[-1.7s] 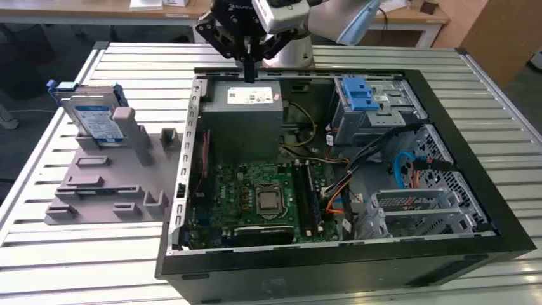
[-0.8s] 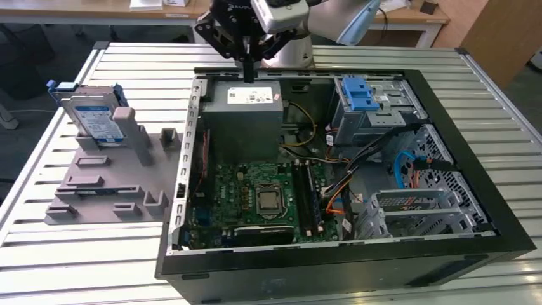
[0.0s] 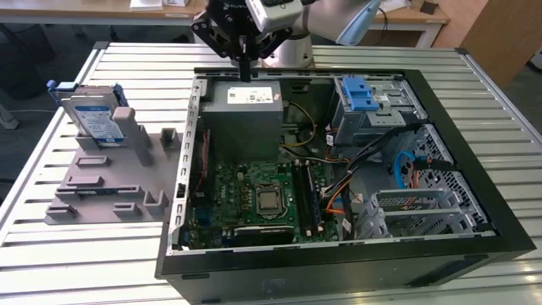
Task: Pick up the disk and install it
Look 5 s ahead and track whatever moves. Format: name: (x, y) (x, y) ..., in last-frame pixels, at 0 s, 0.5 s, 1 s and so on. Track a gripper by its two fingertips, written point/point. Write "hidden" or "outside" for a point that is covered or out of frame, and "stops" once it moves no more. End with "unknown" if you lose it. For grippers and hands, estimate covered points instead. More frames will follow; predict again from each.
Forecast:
gripper: (247, 80)/(247, 80) (245, 79)/(244, 79) (241, 79)/(241, 79) (238, 78)/(238, 78) (235, 77)/(235, 77) (233, 77)/(232, 77) (230, 77)/(230, 77) (227, 76)/(227, 76) (225, 76)/(225, 76) (223, 76)/(222, 76) (220, 75)/(220, 75)

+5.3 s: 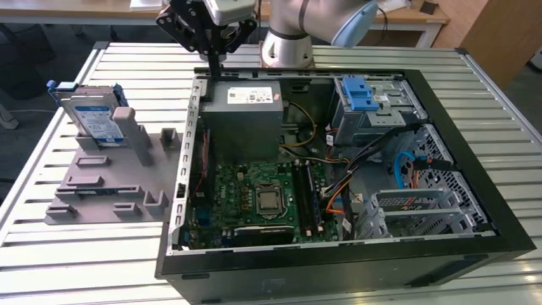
gripper: (218, 75)/(218, 75) (216, 75)/(215, 75) (213, 74)/(212, 74) (210, 74)/(209, 74) (206, 74)/(206, 74) (202, 73)/(202, 73) (198, 73)/(197, 73) (194, 72)/(193, 72) (190, 72)/(189, 72) (186, 71)/(186, 71) (182, 71)/(182, 71)

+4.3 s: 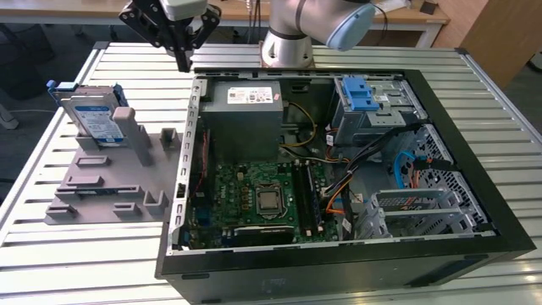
gripper: (188, 71)/(187, 71) (184, 71)/(183, 71) (180, 70)/(179, 70) (176, 70)/(175, 70) (171, 69)/(171, 69) (167, 69)/(167, 69) (163, 68)/(163, 68) (159, 68)/(159, 68) (155, 67)/(155, 67) (151, 67)/(151, 67) (147, 66)/(147, 66)

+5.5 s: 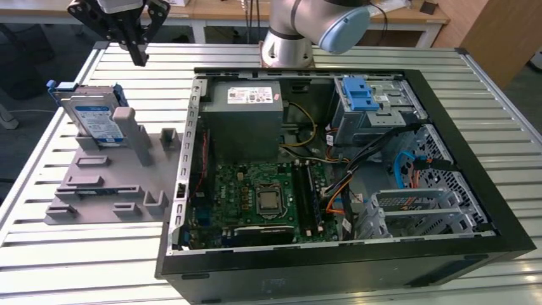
gripper: (144, 66)/(143, 66) (140, 65)/(139, 65) (136, 65)/(136, 65) (133, 64)/(132, 64) (129, 63)/(129, 63) (126, 63)/(125, 63) (122, 62)/(122, 62) (118, 62)/(117, 62) (113, 62)/(112, 62) (109, 64)/(109, 64) (108, 66)/(107, 66)

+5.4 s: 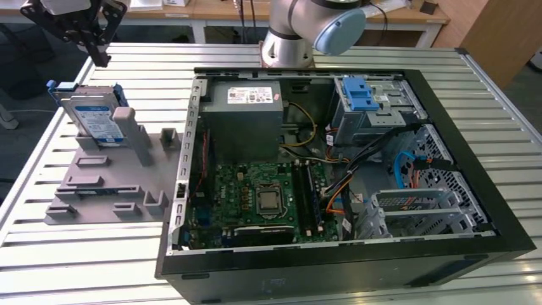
gripper: (105, 67)/(105, 67) (100, 67)/(99, 67) (96, 67)/(95, 67) (93, 68)/(92, 68) (89, 68)/(88, 68) (86, 68)/(86, 68) (83, 68)/(82, 68) (78, 68)/(77, 68) (72, 69)/(71, 69) (66, 69)/(66, 69) (61, 69)/(61, 69)

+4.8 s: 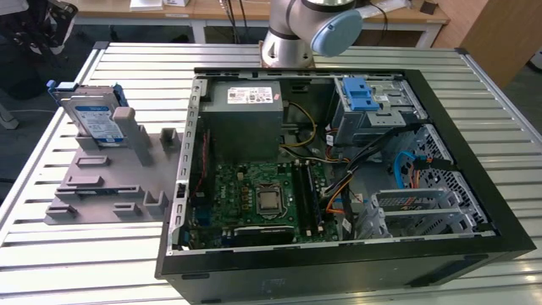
gripper: (63, 69)/(63, 69) (58, 69)/(58, 69) (55, 70)/(55, 70) stops

